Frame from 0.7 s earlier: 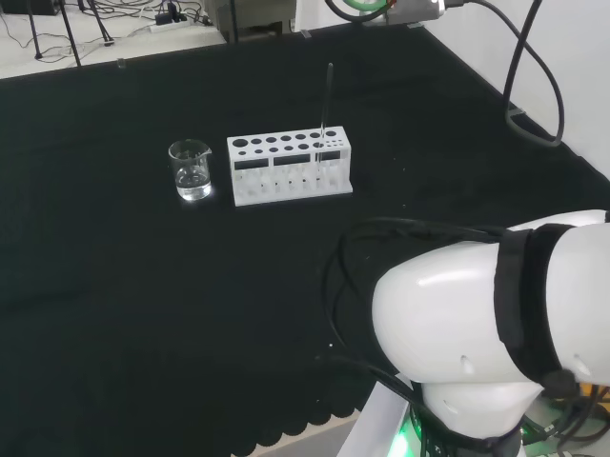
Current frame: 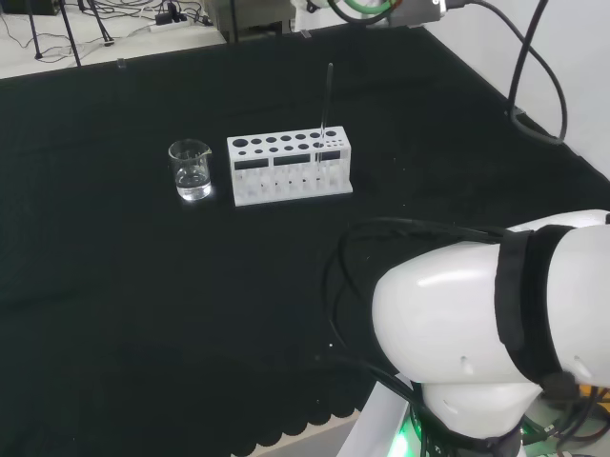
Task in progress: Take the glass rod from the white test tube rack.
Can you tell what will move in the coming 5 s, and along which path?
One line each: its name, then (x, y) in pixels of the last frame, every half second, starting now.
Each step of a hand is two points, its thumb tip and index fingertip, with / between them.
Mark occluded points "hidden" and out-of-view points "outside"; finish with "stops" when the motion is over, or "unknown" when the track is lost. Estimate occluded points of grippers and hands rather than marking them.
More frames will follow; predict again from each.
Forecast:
white robot hand: outside outside outside outside outside outside (315, 15)/(318, 8) (305, 24)/(308, 15) (296, 38)/(300, 27) (300, 52)/(306, 40) (304, 67)/(312, 53)

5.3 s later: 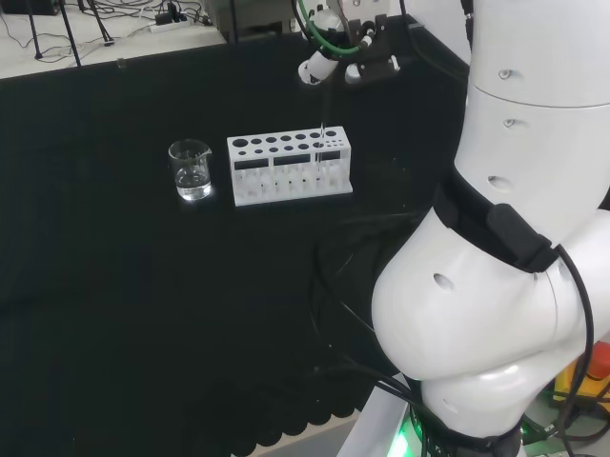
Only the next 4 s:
clear glass rod: (324, 124) (324, 124) (324, 124) (323, 124) (321, 124) (319, 124) (320, 97) (321, 64) (322, 44)
white robot hand: (306, 75)/(315, 61) (317, 77)/(320, 65) (328, 78)/(325, 70) (327, 82)/(323, 75) (325, 87)/(320, 80) (322, 92)/(316, 85) (324, 64)/(317, 57) (327, 27)/(320, 22) (329, 5)/(321, 1)

